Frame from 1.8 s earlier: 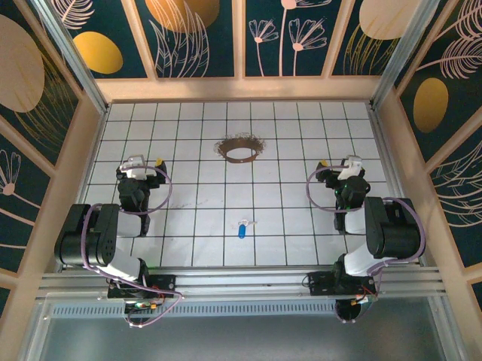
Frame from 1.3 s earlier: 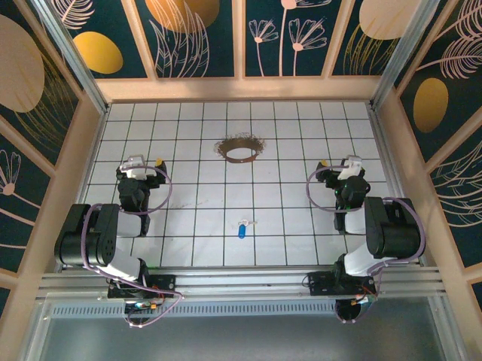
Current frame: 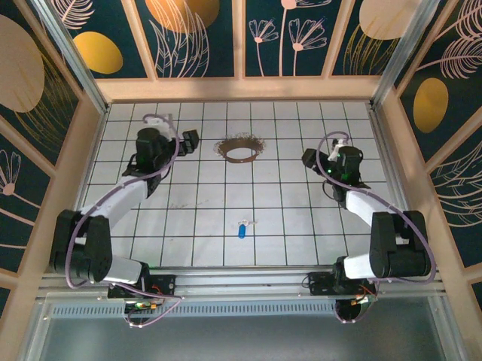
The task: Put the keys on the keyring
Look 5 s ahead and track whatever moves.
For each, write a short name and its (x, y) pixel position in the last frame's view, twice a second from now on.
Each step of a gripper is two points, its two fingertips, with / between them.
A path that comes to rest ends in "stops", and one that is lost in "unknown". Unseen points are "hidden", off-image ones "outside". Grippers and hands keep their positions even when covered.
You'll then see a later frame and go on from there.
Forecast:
metal loop plate with keyrings: (240, 148) (240, 148) (240, 148) (240, 148) (240, 148) (240, 148) (239, 152) (238, 156) (238, 162) (244, 177) (240, 181)
robot's left gripper: (170, 132)/(193, 131) (210, 131)/(232, 133) (231, 142)/(252, 145) (233, 149)/(254, 153) (232, 151)/(253, 156) (231, 155)/(251, 161) (228, 159)/(248, 165) (227, 165)/(248, 171) (230, 176)/(252, 181) (239, 191)/(260, 196) (244, 172)/(267, 177)
robot's right gripper: (306, 152)/(320, 159) (292, 159)/(305, 166) (292, 162)/(305, 170) (293, 162)/(307, 170) (294, 160)/(308, 168) (295, 159)/(308, 169) (295, 159)/(308, 169) (295, 160)/(308, 170) (294, 161)/(307, 171) (292, 163)/(304, 173) (286, 170)/(293, 176)

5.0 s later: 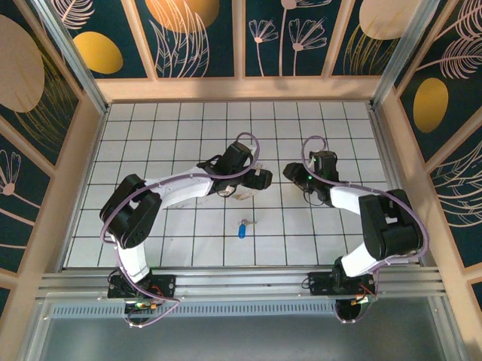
robot's left gripper: (244, 172)/(267, 177) (246, 170)/(265, 176) (251, 172)/(266, 179) (255, 173)/(265, 177) (258, 171)/(267, 175) (258, 173)/(267, 177) (261, 174)/(269, 177) (264, 177)/(270, 180) (261, 176)/(270, 180) stops
robot's right gripper: (285, 170)/(293, 176) (277, 172)/(280, 175) (272, 171)/(278, 174) (277, 175)/(283, 178) (282, 172)/(291, 177) (285, 170)/(296, 175) (286, 170)/(296, 176) (285, 171)/(296, 176) (283, 174)/(293, 180) stops

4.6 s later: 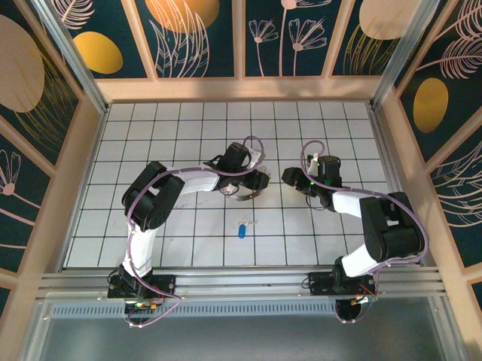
metal loop plate with keyrings: (244, 183) (244, 183) (244, 183) (244, 183) (244, 182) (244, 180) (261, 177) (272, 176) (273, 167) (276, 161) (272, 162)
robot's left gripper: (259, 179)/(267, 181) (260, 180)/(267, 183) (262, 179)/(268, 181) (262, 180)/(267, 182) (264, 181)/(264, 181) (264, 174)/(264, 174) (266, 165)/(266, 165) (268, 160)/(268, 160) (270, 148)/(270, 148) (271, 141)/(271, 141) (273, 141)/(273, 141)
robot's right gripper: (283, 174)/(292, 180) (283, 175)/(292, 180) (283, 175)/(292, 180) (284, 174)/(293, 180) (285, 174)/(294, 179) (284, 169)/(293, 174) (281, 168)/(287, 171) (280, 152)/(282, 153) (280, 139)/(282, 138) stops

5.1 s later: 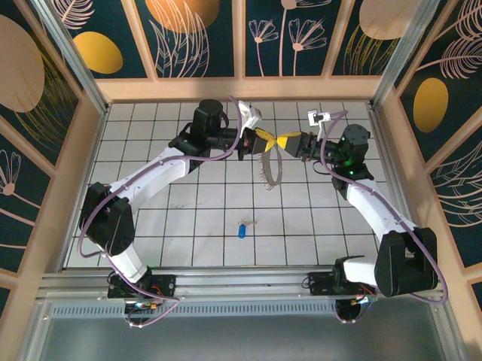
metal loop plate with keyrings: (271, 162) (269, 161) (271, 160) (277, 164) (277, 164) (275, 164) (273, 166) (273, 164) (277, 159) (281, 155) (283, 152)
robot's left gripper: (273, 141)/(273, 141) (273, 140)/(273, 140) (273, 140)/(273, 140) (274, 144)/(274, 144) (276, 145)/(276, 145) (276, 144)/(276, 144) (276, 144)/(276, 144) (276, 144)/(276, 144) (266, 121)/(271, 133) (255, 117)/(264, 128) (258, 114)/(265, 124)
robot's right gripper: (278, 139)/(279, 138) (276, 141)/(277, 140) (276, 140)/(277, 140) (283, 136)/(284, 132) (287, 134)/(288, 130) (281, 139)/(282, 135) (279, 143)/(280, 141) (279, 142)/(279, 142) (285, 136)/(285, 136) (289, 131)/(289, 131) (292, 126)/(292, 126)

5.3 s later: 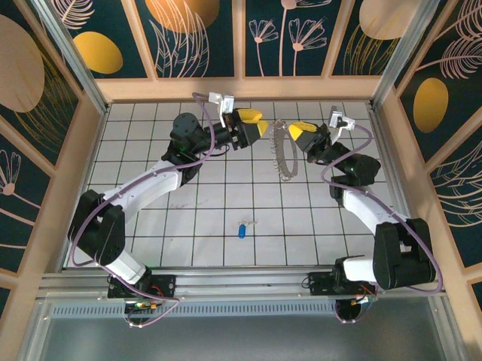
metal loop plate with keyrings: (284, 150) (281, 148) (276, 150) (274, 152) (272, 152) (270, 153) (269, 155) (272, 151) (271, 149) (272, 154) (275, 155)
robot's left gripper: (261, 114)/(266, 123) (267, 123)/(268, 128) (269, 125)/(270, 129) (273, 125)/(274, 130) (275, 124)/(275, 128) (276, 127)/(277, 130) (275, 127)/(276, 131) (272, 123)/(274, 130) (273, 127)/(275, 132) stops
robot's right gripper: (292, 125)/(292, 125) (290, 123)/(290, 123) (284, 125)/(284, 125) (281, 127)/(281, 127) stops

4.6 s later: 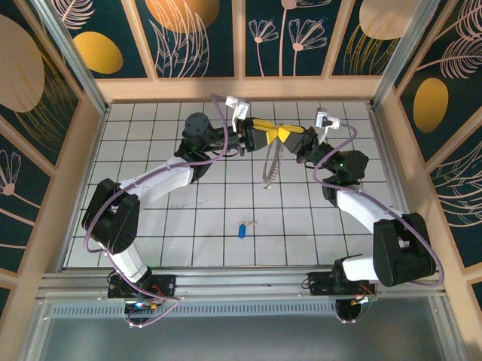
metal loop plate with keyrings: (273, 156) (276, 155) (276, 154) (269, 158) (262, 160) (261, 156) (272, 157) (271, 159) (271, 161) stops
robot's left gripper: (275, 128)/(276, 132) (275, 129)/(275, 129) (274, 131)/(275, 131) (265, 131)/(265, 131) (262, 134)/(262, 134) (263, 136)/(263, 136) (271, 138)/(271, 138) stops
robot's right gripper: (279, 128)/(279, 128) (280, 128)/(280, 128) (280, 129)/(281, 126) (305, 128)/(308, 126) (303, 139)/(306, 138) (301, 135)/(304, 133) (289, 134)/(290, 129) (280, 137)/(280, 134) (279, 137)/(280, 133) (278, 138)/(279, 134) (277, 139)/(278, 137)

